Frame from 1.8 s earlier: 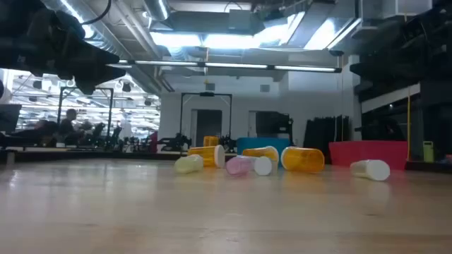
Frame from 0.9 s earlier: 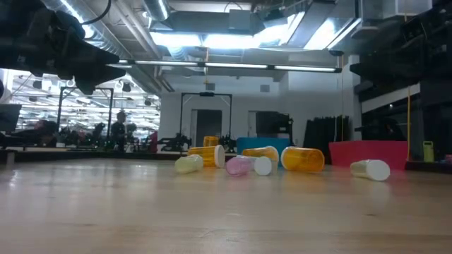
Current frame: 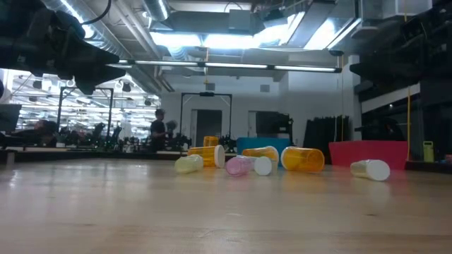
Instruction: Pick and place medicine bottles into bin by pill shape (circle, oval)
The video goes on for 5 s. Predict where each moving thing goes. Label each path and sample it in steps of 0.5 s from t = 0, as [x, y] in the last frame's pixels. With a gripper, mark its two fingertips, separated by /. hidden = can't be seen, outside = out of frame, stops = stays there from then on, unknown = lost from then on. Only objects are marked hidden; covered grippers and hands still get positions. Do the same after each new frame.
robot's left gripper: [125, 74]/[120, 62] [125, 74]/[120, 62] [125, 74]/[120, 62] [125, 74]/[120, 62] [125, 74]/[120, 62] [122, 22]/[118, 5] [138, 72]/[143, 60] [188, 78]/[194, 74] [192, 130]/[198, 134] [215, 132]/[221, 137] [219, 127]/[226, 132]
robot's right gripper: [368, 62]/[355, 70] [367, 47]/[355, 57] [364, 53]/[353, 67] [357, 69]/[351, 77] [363, 65]/[353, 77] [363, 66]/[353, 76] [361, 66]/[352, 76] stops

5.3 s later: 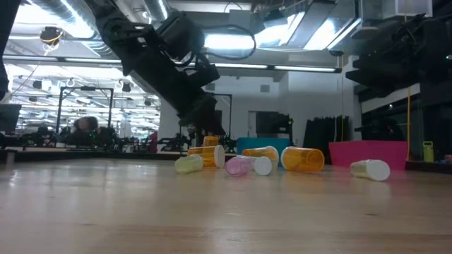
small yellow bottle: [189, 164] [189, 164] [189, 164] [189, 164] [189, 164] [189, 164] [183, 164] [204, 141] [245, 105] [249, 110] [263, 130]
robot's left gripper: [217, 132]/[224, 136] [217, 135]/[221, 140] [218, 124]/[222, 128] [189, 121]/[198, 116] [182, 145]/[193, 142] [178, 154]/[191, 151] [176, 167]/[190, 165] [175, 170]/[184, 170] [251, 95]/[255, 94] [252, 118]/[255, 117] [259, 116]/[266, 115]

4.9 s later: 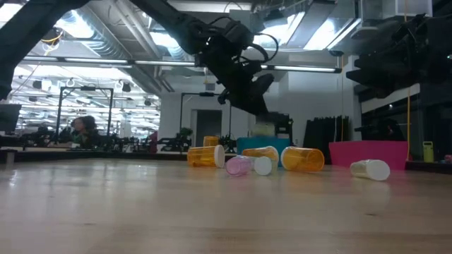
small pink bottle: [239, 166] [239, 166] [239, 166] [239, 166] [239, 166] [235, 166] [262, 107] [249, 109] hidden hidden hidden
robot's left gripper: [259, 116]/[267, 115] [254, 110]/[262, 109] [240, 116]/[250, 114] [224, 134]/[238, 133] [231, 152]/[246, 150] [232, 171]/[244, 171] [262, 111]/[265, 111] [252, 112]/[258, 110] [258, 107]/[266, 105] [231, 92]/[235, 93] [159, 99]/[157, 101]

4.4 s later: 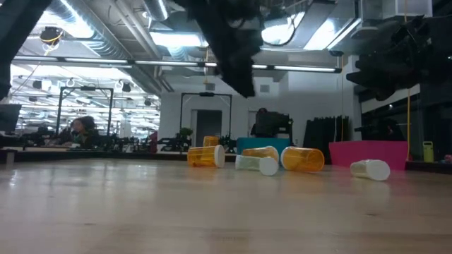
orange bottle with white cap: [210, 150] [210, 150] [210, 150] [211, 150] [212, 150] [220, 149] [238, 148] [255, 148] [261, 148] stops
orange bottle with white cap: [261, 157] [261, 157] [261, 157] [261, 157] [261, 157] [261, 157] [261, 157] [265, 157] [270, 157] [274, 158] [277, 158]
robot's left gripper: [247, 97]/[252, 96] [168, 92]/[166, 93] [176, 88]/[180, 84] [189, 116]/[197, 115] [204, 143]/[211, 144] [212, 152]/[217, 152] [227, 152]/[231, 152] [242, 148]/[247, 148] [264, 137]/[270, 136] [286, 92]/[293, 87] [252, 113]/[259, 112]

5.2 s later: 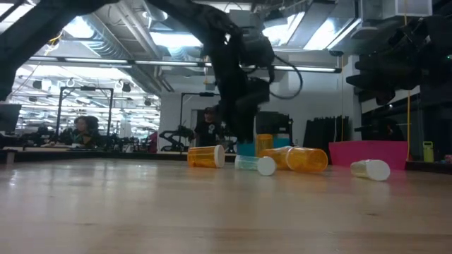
orange bottle with white cap: [206, 157] [206, 157] [206, 157] [206, 157] [217, 157] [268, 158] [289, 159] stops
orange bottle with white cap: [264, 150] [296, 150] [321, 151] [321, 151] [321, 151] [318, 151] stops
orange bottle with white cap: [279, 158] [284, 158] [288, 159] [288, 159] [289, 159] [294, 159] [297, 159] [334, 158] [347, 158] [347, 158] [380, 159]
orange bottle with white cap: [307, 160] [315, 161] [321, 161] [321, 161] [322, 161] [322, 161] [323, 162] [328, 162] [330, 162] [333, 162] [356, 160]
robot's left gripper: [242, 142]/[249, 143] [281, 152]/[289, 153] [283, 140]/[290, 142] [199, 115]/[202, 119] [199, 155]/[204, 159] [254, 142]/[260, 146] [266, 155]/[272, 159] [304, 138]/[313, 141] [285, 140]/[293, 139] [316, 161]/[329, 159] [320, 150]/[331, 150]
robot's right gripper: [360, 68]/[352, 83] [361, 69]/[352, 82] [361, 69]/[352, 83] [362, 69]/[352, 83] [362, 69]/[352, 83] [362, 70]/[352, 84] [362, 70]/[352, 84] [362, 69]/[352, 83] [363, 70]/[353, 84] [364, 57]/[352, 72] [368, 60]/[354, 75]

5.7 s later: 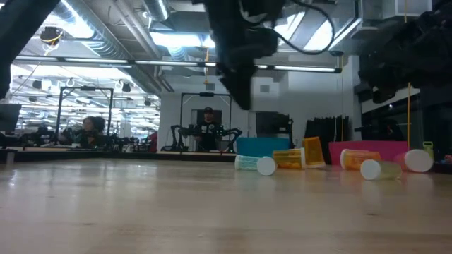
robot's left gripper: [243, 108]/[246, 109] [169, 111]/[167, 113] [141, 116]/[141, 113] [136, 98]/[135, 94] [134, 89]/[131, 87] [127, 111]/[124, 108] stops
robot's right gripper: [386, 59]/[365, 75] [375, 75]/[358, 90] [375, 75]/[358, 90] [375, 75]/[358, 90] [369, 78]/[355, 92] [364, 71]/[352, 86] [352, 75]/[345, 90] [328, 99]/[326, 108] [276, 126]/[277, 130] [255, 153]/[258, 154] [254, 174]/[258, 173]

